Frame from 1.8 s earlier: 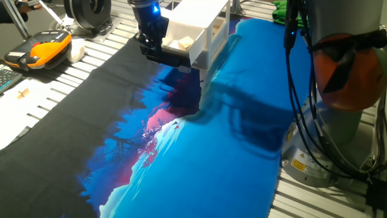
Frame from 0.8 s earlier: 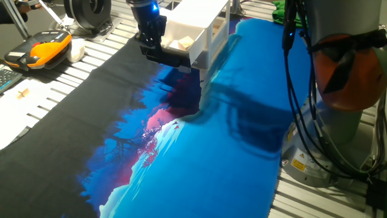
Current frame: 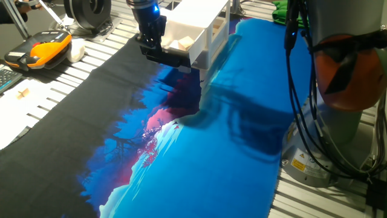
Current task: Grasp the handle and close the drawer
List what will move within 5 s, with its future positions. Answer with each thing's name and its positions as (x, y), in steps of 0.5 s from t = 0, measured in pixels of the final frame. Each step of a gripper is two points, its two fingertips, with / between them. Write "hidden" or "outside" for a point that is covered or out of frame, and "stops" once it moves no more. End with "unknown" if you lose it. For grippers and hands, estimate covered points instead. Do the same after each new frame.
gripper: (157, 52)/(158, 50) (155, 53)/(160, 48) (157, 53)/(161, 47) (158, 53)/(159, 51) (157, 54)/(160, 50) (156, 57)/(160, 51) (155, 59)/(160, 53) (155, 60)/(159, 54) (157, 59)/(158, 57) (155, 60)/(160, 55) (156, 62)/(160, 56)

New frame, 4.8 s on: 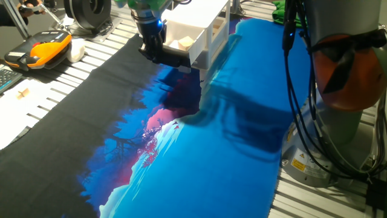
white drawer with black handle: (183, 40) (183, 40) (183, 40) (183, 40) (184, 39) (185, 39) (186, 38) (187, 37) (188, 35) stops
gripper: (156, 61)/(160, 56) (156, 61)/(159, 58) (157, 60)/(159, 59) (158, 60)/(158, 59) (158, 60)/(159, 58) (159, 58)/(160, 57) (160, 57)/(161, 56) (162, 56)/(162, 55) (163, 54)/(164, 53) (164, 52)/(165, 51) (165, 52)/(165, 51)

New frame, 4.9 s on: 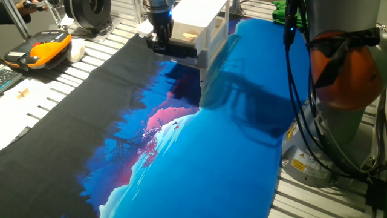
white drawer with black handle: (189, 33) (190, 33) (190, 32) (192, 31) (193, 30) (194, 28) (196, 27) (197, 26) stops
gripper: (164, 52)/(165, 51) (165, 52)/(166, 50) (166, 50)/(167, 49) (168, 48)/(168, 47) (169, 47)/(170, 46) (171, 47)/(172, 46) (173, 44)/(174, 43) (174, 43)/(174, 42) stops

